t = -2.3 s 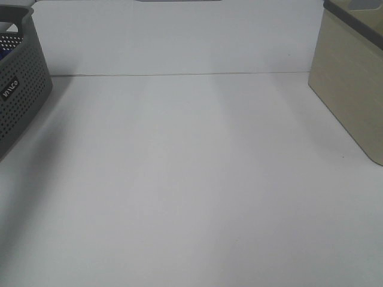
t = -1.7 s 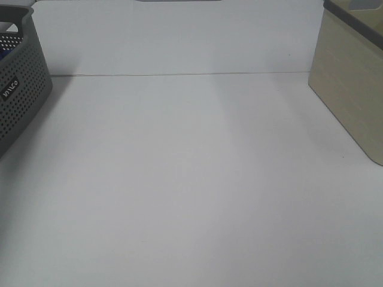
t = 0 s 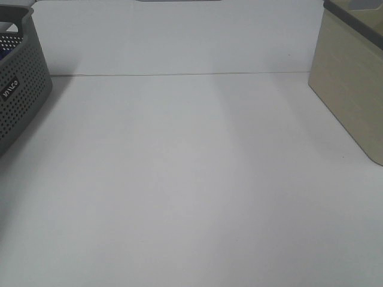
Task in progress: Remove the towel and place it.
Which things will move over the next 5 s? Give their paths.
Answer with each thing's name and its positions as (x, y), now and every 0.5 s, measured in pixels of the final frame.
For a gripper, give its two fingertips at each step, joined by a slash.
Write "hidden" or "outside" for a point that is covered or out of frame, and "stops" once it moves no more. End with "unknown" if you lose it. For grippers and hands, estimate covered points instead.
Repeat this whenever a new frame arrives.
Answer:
blue towel: (4, 54) (4, 54) (4, 54) (4, 53) (5, 52) (14, 45) (35, 47) (50, 53) (60, 59) (44, 67) (41, 67)
right gripper: outside outside outside outside outside (357, 194)/(360, 187) (278, 124)/(284, 102) (187, 85)/(198, 55) (100, 79)/(119, 48) (53, 139)/(78, 92) (51, 146)/(69, 107)

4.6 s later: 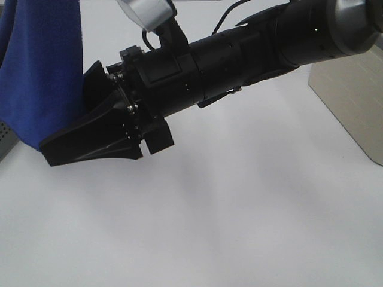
blue towel: (41, 68) (41, 66) (42, 64) (42, 62) (63, 50) (69, 37) (170, 61) (214, 72) (210, 57) (183, 48) (168, 44)
right gripper: (45, 153)/(71, 103) (52, 144)/(69, 109) (60, 135)/(67, 114) (68, 127)/(66, 120) (117, 81)/(114, 75) outside outside outside outside outside outside

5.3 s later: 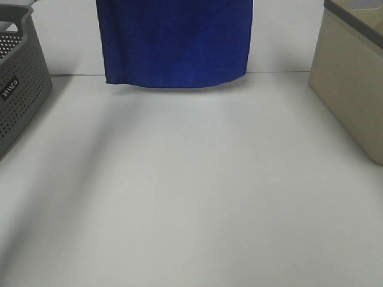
blue towel: (175, 42) (192, 42) (184, 47) (189, 52) (188, 56) (178, 62) (176, 80) (180, 109) (181, 165) (183, 192) (183, 202)
right gripper: outside outside outside outside outside outside outside (330, 77)/(336, 85) (329, 139)/(336, 146) outside outside

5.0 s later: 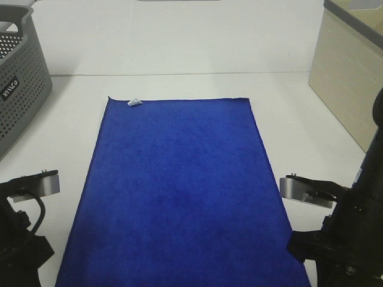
left gripper: outside outside outside outside outside outside (38, 133)/(76, 138) (43, 86)/(80, 89) (57, 91)/(91, 91) (72, 99)/(102, 97) (78, 105)/(106, 103)
right gripper: outside outside outside outside outside outside (275, 131)/(324, 127) (272, 64)/(315, 69) (256, 76)/(293, 80) (238, 93)/(270, 97) (233, 100)/(262, 103)

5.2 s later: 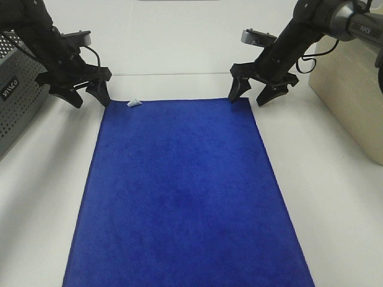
blue towel: (184, 202) (184, 202) (184, 202) (184, 202) (185, 202) (186, 201) (188, 199) (190, 197) (190, 189) (188, 184) (187, 181)
left gripper: (80, 107)/(107, 106) (81, 113)/(108, 112) (85, 116)/(112, 114) (99, 112)/(123, 111) (123, 109)/(144, 110) (132, 106)/(148, 106) (134, 102)/(145, 101) (136, 98)/(142, 96) (137, 77)/(142, 74) (142, 67)/(147, 64) (147, 62)/(151, 59)
right gripper: (232, 102)/(260, 105) (233, 107)/(261, 109) (234, 107)/(261, 109) (231, 106)/(256, 107) (221, 104)/(240, 105) (221, 98)/(235, 99) (225, 91)/(234, 92) (228, 84)/(234, 85) (230, 68)/(234, 68) (224, 55)/(228, 56) (218, 47)/(222, 48)

